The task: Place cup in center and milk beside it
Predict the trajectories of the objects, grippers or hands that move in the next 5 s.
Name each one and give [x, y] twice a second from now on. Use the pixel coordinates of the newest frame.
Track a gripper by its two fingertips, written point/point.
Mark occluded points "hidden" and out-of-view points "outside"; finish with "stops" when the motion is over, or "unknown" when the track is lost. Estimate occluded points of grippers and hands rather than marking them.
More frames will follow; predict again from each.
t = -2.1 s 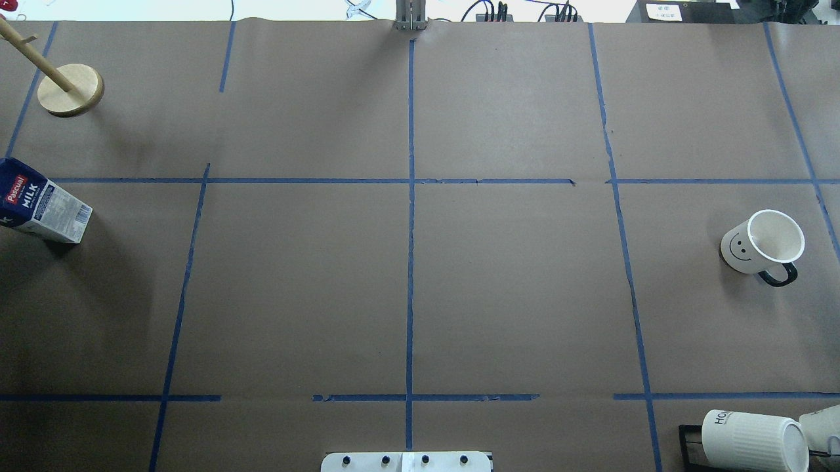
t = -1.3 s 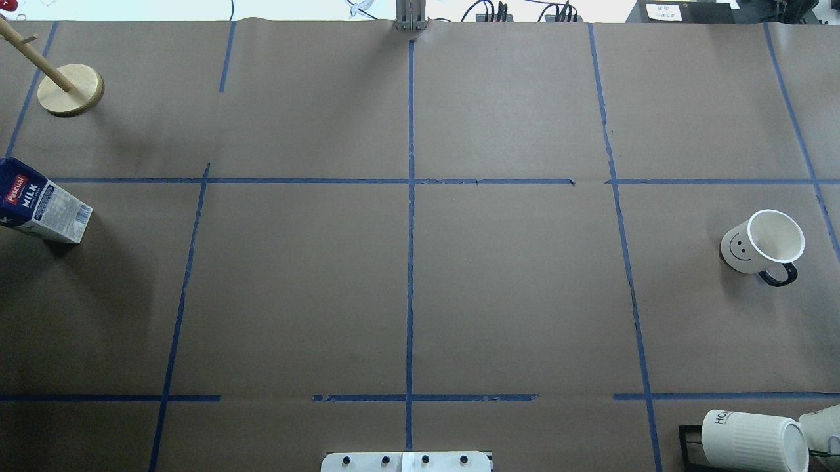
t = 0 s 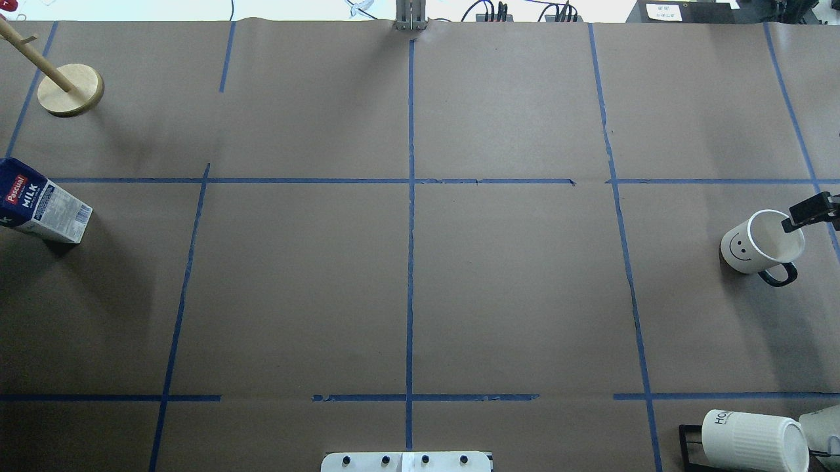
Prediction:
white mug with black handle: [763, 245] [763, 245] [758, 243] [689, 234] [601, 223] [529, 222] [457, 221] [425, 220] stops
robot's left gripper: outside outside outside outside outside outside outside outside outside/[3, 156] outside/[22, 173] outside/[31, 186]
robot's right gripper: [786, 228]/[832, 226] [777, 239]/[820, 237] [781, 242]/[793, 241] [684, 219]/[687, 219] [502, 225]/[505, 226] [450, 223]/[454, 223] [437, 216]/[453, 220] [492, 178]/[540, 193] [552, 187]/[600, 196] stops

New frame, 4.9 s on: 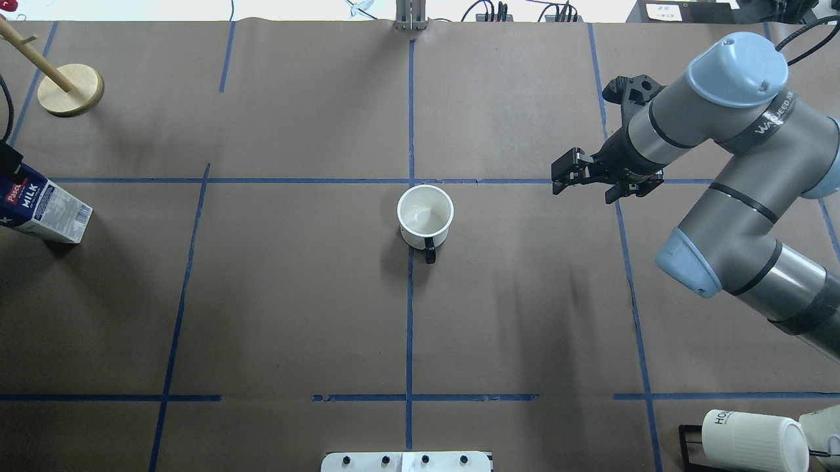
blue and white milk carton: [42, 202] [57, 184] [183, 189] [333, 206] [367, 221] stops
robot's left gripper: outside/[30, 184] [8, 176]/[35, 178] [147, 165]/[173, 164] [323, 190]/[348, 188] [357, 208]/[382, 205] [348, 205]/[388, 201] [318, 173]/[377, 166] [153, 133]/[212, 138] outside outside outside
robot's right gripper: [556, 191]/[604, 199] [550, 194]/[598, 202] [565, 178]/[614, 186] [614, 173]/[663, 180] [624, 180]/[672, 184] [625, 180]/[672, 185] [632, 176]/[680, 182] [737, 156]/[784, 160] outside outside outside

